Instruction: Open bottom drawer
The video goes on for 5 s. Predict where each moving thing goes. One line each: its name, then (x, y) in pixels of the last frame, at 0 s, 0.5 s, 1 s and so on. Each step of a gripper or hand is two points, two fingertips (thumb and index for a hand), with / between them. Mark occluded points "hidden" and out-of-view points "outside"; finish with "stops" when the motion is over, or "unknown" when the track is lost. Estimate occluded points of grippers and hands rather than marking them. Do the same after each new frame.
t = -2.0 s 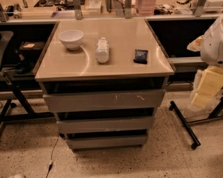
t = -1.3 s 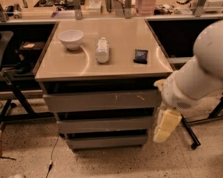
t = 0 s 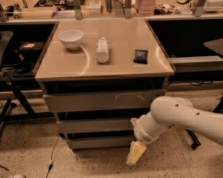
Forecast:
robot gripper with yellow fingers: (131, 120)/(130, 164) (128, 125)/(126, 166) (124, 131)/(121, 168) (123, 133)/(120, 168) (124, 135)/(120, 166) (124, 136)/(120, 164) (124, 135)/(121, 162) (124, 134)/(121, 160) (123, 134)/(120, 159) (122, 135)/(119, 158) (121, 136)/(118, 157)
human hand: outside outside outside outside outside (5, 140)/(0, 146) (9, 137)/(2, 143) (12, 136)/(4, 142) (14, 133)/(6, 140) outside outside

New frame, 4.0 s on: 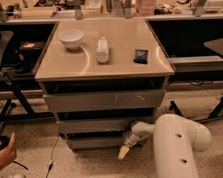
gray wooden drawer: (107, 140) (107, 141) (107, 141) (107, 143) (107, 144) (107, 145) (107, 146) (108, 147) (108, 148) stops
robot gripper with yellow fingers: (123, 134)/(120, 159) (122, 135)/(119, 158) (121, 136)/(118, 157) (120, 139)/(118, 153) (120, 141)/(118, 152) (120, 144)/(119, 151) (120, 146)/(119, 153) (120, 148)/(119, 155) (120, 149)/(120, 156) (120, 151)/(120, 157) (121, 152)/(121, 159)

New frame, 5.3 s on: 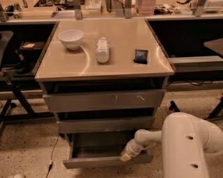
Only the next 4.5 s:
gray wooden drawer: (108, 150) (108, 153) (108, 155) (109, 158) (109, 160) (109, 162) (109, 163) stops
robot gripper with yellow fingers: (122, 153)/(122, 160) (124, 158)/(124, 163) (125, 160)/(126, 164) (126, 161)/(127, 165) (127, 164)/(128, 168) (128, 168)/(129, 172) (130, 172)/(130, 176) (133, 177)/(134, 177) (136, 177)/(136, 177) (139, 176)/(140, 177)

